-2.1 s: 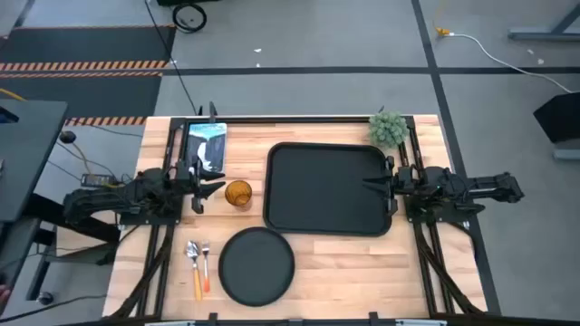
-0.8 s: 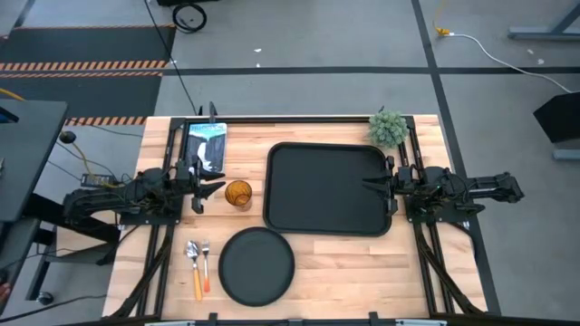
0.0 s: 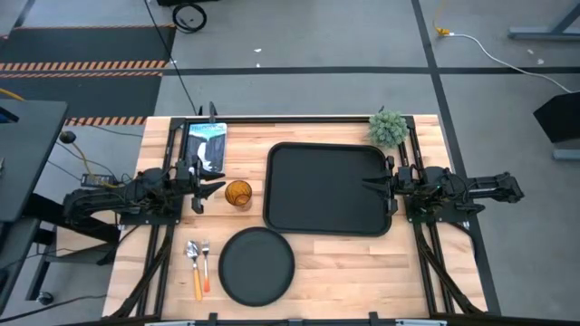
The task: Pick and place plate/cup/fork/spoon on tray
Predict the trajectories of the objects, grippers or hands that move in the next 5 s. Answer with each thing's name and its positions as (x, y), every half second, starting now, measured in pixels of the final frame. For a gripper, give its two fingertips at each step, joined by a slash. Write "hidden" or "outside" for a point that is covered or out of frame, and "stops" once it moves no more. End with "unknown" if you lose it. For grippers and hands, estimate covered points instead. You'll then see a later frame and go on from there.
left gripper: (226, 175)/(226, 183) (226, 175)/(226, 183) (226, 176)/(226, 184) (227, 177)/(228, 185) (232, 175)/(233, 183) (238, 175)/(238, 183) (239, 180)/(237, 187) (237, 183)/(235, 191) (235, 186)/(234, 193) (233, 188)/(235, 192) (239, 178)/(242, 182)

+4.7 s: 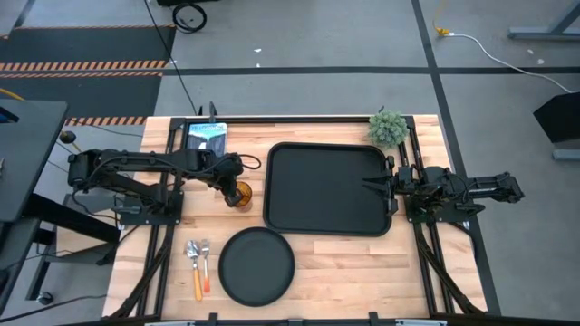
amber cup: (239, 196) (250, 178) (286, 157) (315, 155) (321, 159) (325, 162) (326, 163) (328, 163) (333, 162) (338, 161) (343, 159)
left gripper: (233, 188)/(236, 192) (244, 171)/(246, 175) (281, 149)/(285, 153) (310, 150)/(314, 153) (315, 154)/(319, 156) (317, 156)/(324, 157) (315, 154)/(321, 157) (316, 155)/(316, 161) (323, 158)/(323, 163) (330, 160)/(330, 165) (335, 159)/(335, 164)

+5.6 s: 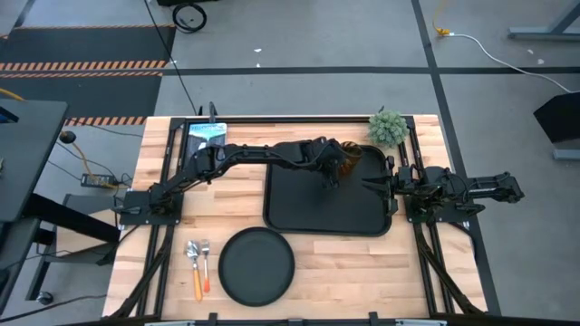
amber cup: (349, 158) (350, 157) (354, 157) (357, 157) (359, 157) (362, 156) stops
left gripper: (342, 158)/(342, 163) (342, 159)/(342, 164) (346, 159)/(346, 164) (349, 159)/(349, 164) (351, 158)/(351, 163) (345, 162)/(345, 166) (333, 177)/(332, 182) (306, 222)/(302, 227) (273, 243)/(266, 247) (253, 245)/(245, 248) (240, 245)/(231, 246)

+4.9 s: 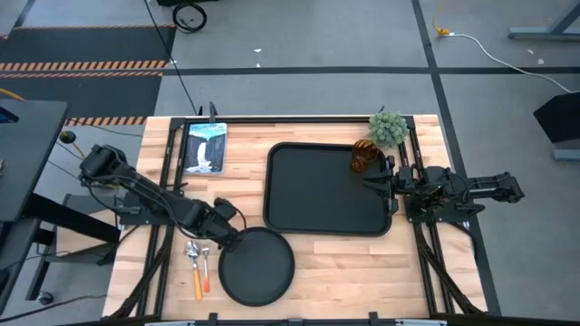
round black plate: (256, 266) (256, 266) (256, 266) (254, 269) (271, 252) (299, 219) (318, 196) (330, 190) (335, 194) stops
left gripper: (239, 244)/(231, 246) (240, 247)/(231, 245) (238, 249)/(232, 245) (237, 250)/(233, 247) (251, 232)/(247, 230) (274, 203)/(270, 201) (292, 182)/(288, 181) (305, 177)/(301, 175) (311, 182)/(307, 179) (314, 182)/(305, 178) (305, 186)/(301, 190)

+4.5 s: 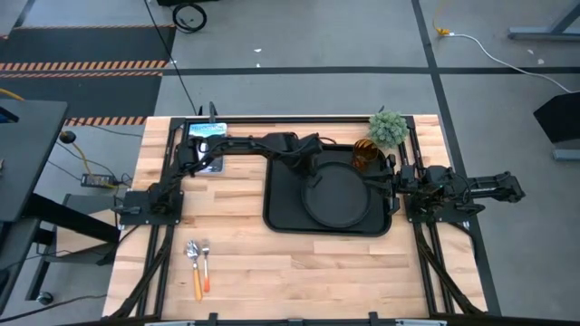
round black plate: (336, 195) (337, 195) (346, 197) stops
left gripper: (314, 182)/(305, 178) (305, 186)/(301, 190) (314, 188)/(311, 194) (311, 197)/(309, 202) (286, 219)/(282, 224) (239, 260)/(230, 261) (212, 270)/(200, 269) (210, 270)/(199, 269) (211, 268)/(201, 267) (212, 267)/(201, 265) (208, 266)/(201, 264)

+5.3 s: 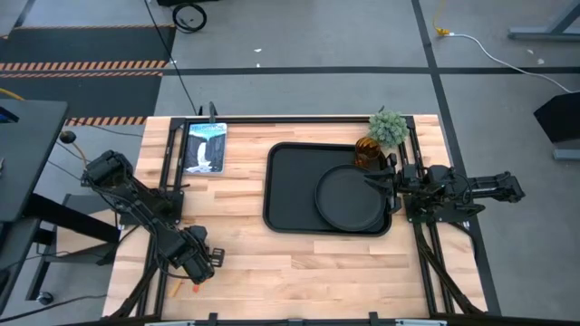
fork with orange handle: (202, 266) (213, 258) (239, 237) (265, 216) (288, 194) (303, 190) (307, 197) stops
left gripper: (204, 264)/(201, 264) (215, 256)/(212, 255) (241, 234)/(237, 234) (266, 212)/(263, 212) (290, 190)/(286, 191) (304, 187)/(301, 187) (309, 194)/(305, 194) (305, 196)/(300, 196) (305, 195)/(298, 195) (301, 199)/(294, 200) (283, 223)/(275, 225)

